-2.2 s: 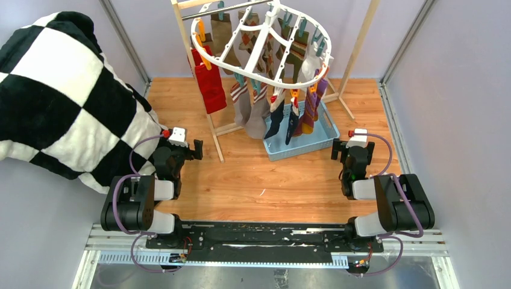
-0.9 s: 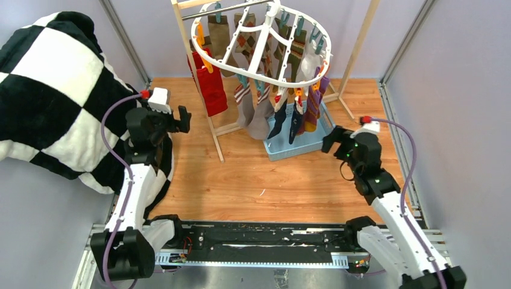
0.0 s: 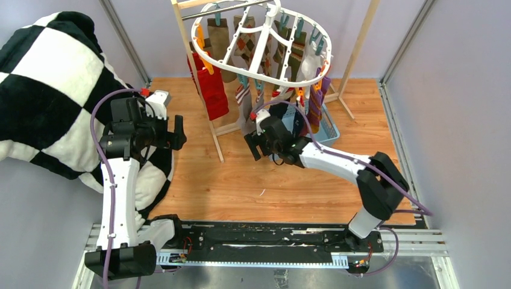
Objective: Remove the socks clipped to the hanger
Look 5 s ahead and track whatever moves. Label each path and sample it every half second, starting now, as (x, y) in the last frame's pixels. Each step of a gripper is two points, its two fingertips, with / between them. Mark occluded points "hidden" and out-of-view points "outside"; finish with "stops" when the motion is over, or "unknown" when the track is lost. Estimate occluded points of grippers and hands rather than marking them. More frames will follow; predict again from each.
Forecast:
light blue plastic basket: (300, 130) (299, 135) (306, 152) (320, 165) (309, 168) (308, 168) (306, 169) stops
purple and orange striped sock: (319, 104) (318, 105) (320, 111) (323, 119) (318, 121) (315, 121) (311, 121) (308, 121) (304, 120) (300, 120) (297, 120)
purple and orange striped sock: (311, 112) (310, 112) (311, 118) (310, 124) (304, 126) (301, 127) (297, 127) (294, 126) (290, 125) (286, 124) (282, 123)
left gripper: (179, 116)/(186, 138) (179, 117)/(187, 140) (180, 118)/(188, 141) (180, 117)/(189, 141) (182, 109)/(191, 134) (191, 91)/(198, 116) (198, 79)/(203, 104) (196, 81)/(203, 106) (195, 83)/(202, 108) (194, 85)/(202, 111) (193, 87)/(201, 113)
right gripper: (257, 160)/(270, 155) (265, 174)/(277, 168) (281, 192)/(290, 185) (283, 198)/(292, 192) (268, 195)/(280, 191) (289, 191)/(300, 189) (303, 188)/(314, 187) (300, 184)/(310, 184) (297, 181)/(307, 181) (293, 178)/(304, 178) (290, 175)/(301, 175)

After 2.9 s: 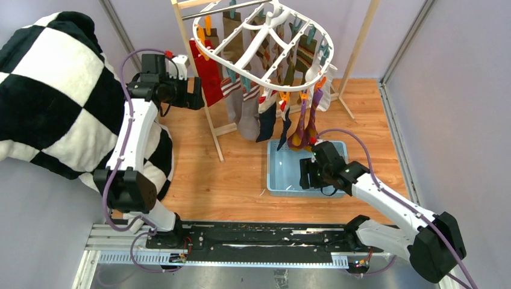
purple and orange striped sock: (312, 121) (309, 121) (305, 121) (301, 120) (298, 120) (294, 119) (291, 119) (287, 118) (283, 118) (280, 118) (276, 117)
purple and orange striped sock: (299, 127) (295, 126) (291, 125) (287, 124) (283, 123) (279, 122) (275, 122) (271, 121) (267, 120) (263, 119) (259, 118)
left gripper: (198, 78)/(204, 103) (197, 80)/(203, 105) (196, 82)/(202, 108) (194, 84)/(202, 110) (193, 86)/(201, 112) (192, 88)/(201, 114) (191, 90)/(200, 117) (190, 92)/(200, 119) (189, 94)/(199, 121) (187, 96)/(199, 124) (186, 98)/(198, 126)
right gripper: (304, 188)/(315, 188) (301, 185)/(311, 185) (298, 182)/(308, 182) (294, 179)/(305, 179) (291, 176)/(302, 176) (288, 173)/(299, 173) (284, 170)/(295, 170) (281, 167)/(292, 167) (278, 163)/(289, 164) (274, 160)/(286, 161) (271, 157)/(283, 158)

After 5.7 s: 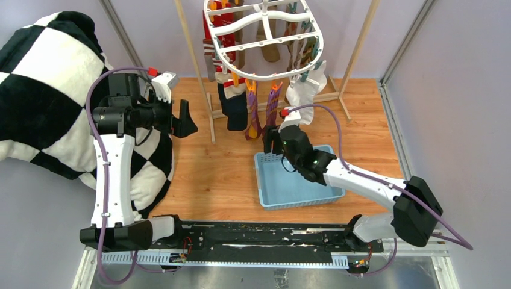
purple and orange striped sock: (271, 117) (267, 119) (263, 121) (259, 124) (255, 126) (251, 128) (247, 130) (243, 133) (239, 135) (236, 137) (236, 138)
purple and orange striped sock: (253, 117) (251, 116) (249, 115) (247, 114) (245, 114) (242, 113) (240, 112) stops
white round clip hanger: (263, 34) (262, 34) (260, 34) (259, 34) (258, 34) (257, 34) (256, 34) (255, 34) (254, 34) (252, 34) (249, 37)
left gripper: (184, 101)/(197, 129) (189, 107)/(201, 133) (194, 114)/(205, 137) (199, 121)/(209, 142) (204, 128)/(214, 146) (209, 134)/(218, 150) (214, 141)/(222, 154) (219, 148)/(226, 158) (224, 155)/(230, 162) (227, 159)/(232, 165) (226, 160)/(231, 166)
right gripper: (266, 152)/(278, 153) (263, 145)/(275, 145) (260, 138)/(271, 137) (258, 131)/(268, 129) (255, 124)/(265, 121) (252, 116)/(262, 113) (249, 109)/(258, 105) (246, 102)/(255, 97) (244, 95)/(252, 89) (243, 88)/(251, 83) (245, 83)/(253, 79)

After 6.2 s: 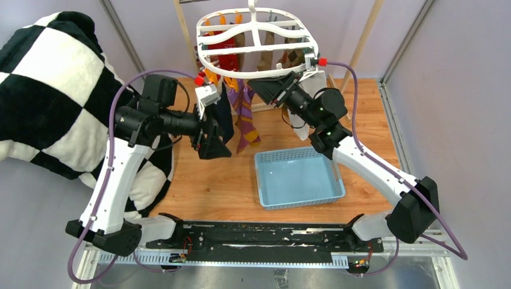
purple and orange striped sock: (246, 118) (248, 132) (248, 136) (248, 131) (248, 125) (251, 116) (254, 116) (248, 133) (243, 140) (242, 137) (241, 135)
purple and orange striped sock: (240, 114) (228, 130) (224, 135) (228, 130) (231, 124) (232, 116) (236, 118) stops
left gripper: (220, 129)/(231, 154) (223, 128)/(232, 151) (224, 127)/(233, 149) (223, 127)/(233, 148) (221, 128)/(232, 150) (220, 134)/(230, 157) (221, 139)/(230, 162) (227, 142)/(234, 162) (229, 144)/(236, 165) (231, 149)/(237, 164) (234, 154)/(238, 161)
right gripper: (248, 82)/(256, 79) (248, 101)/(260, 110) (248, 117)/(262, 133) (248, 132)/(261, 147) (247, 139)/(260, 154) (245, 131)/(258, 146) (247, 125)/(255, 128) (242, 140)/(247, 139) (237, 148)/(241, 145) (234, 147)/(238, 145) (238, 140)/(251, 132)

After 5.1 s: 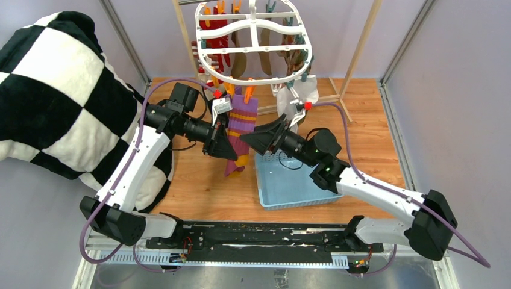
purple and orange striped sock: (240, 135) (237, 138) (238, 137) (239, 137) (236, 147) (232, 163) (233, 163) (239, 164) (246, 166) (253, 168) (261, 170)
right gripper: (240, 137)/(255, 128) (235, 108)/(251, 102) (236, 98)/(249, 94) (237, 88)/(246, 86) (241, 106)/(251, 100) (247, 135)/(258, 122) (238, 154)/(246, 142) (235, 154)/(244, 143) (234, 149)/(245, 138) (234, 143)/(246, 133) (234, 138)/(247, 128)

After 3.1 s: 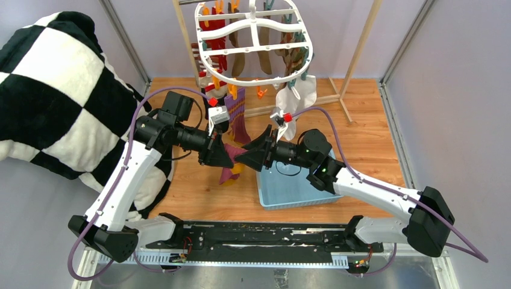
purple and orange striped sock: (233, 163) (240, 165) (248, 166) (255, 168) (262, 170) (270, 172) (277, 174) (285, 176) (292, 177) (299, 179) (304, 180)
purple and orange striped sock: (237, 117) (236, 119) (236, 121) (235, 123) (235, 125) (234, 127) (233, 129) (233, 131) (232, 133) stops
right gripper: (235, 158)/(243, 147) (235, 153)/(244, 142) (234, 147)/(245, 137) (234, 142)/(246, 132) (234, 137)/(247, 127) (234, 131)/(249, 122) (233, 126)/(250, 117) (233, 121)/(251, 112) (233, 115)/(252, 107) (233, 110)/(253, 102) (232, 106)/(254, 98)

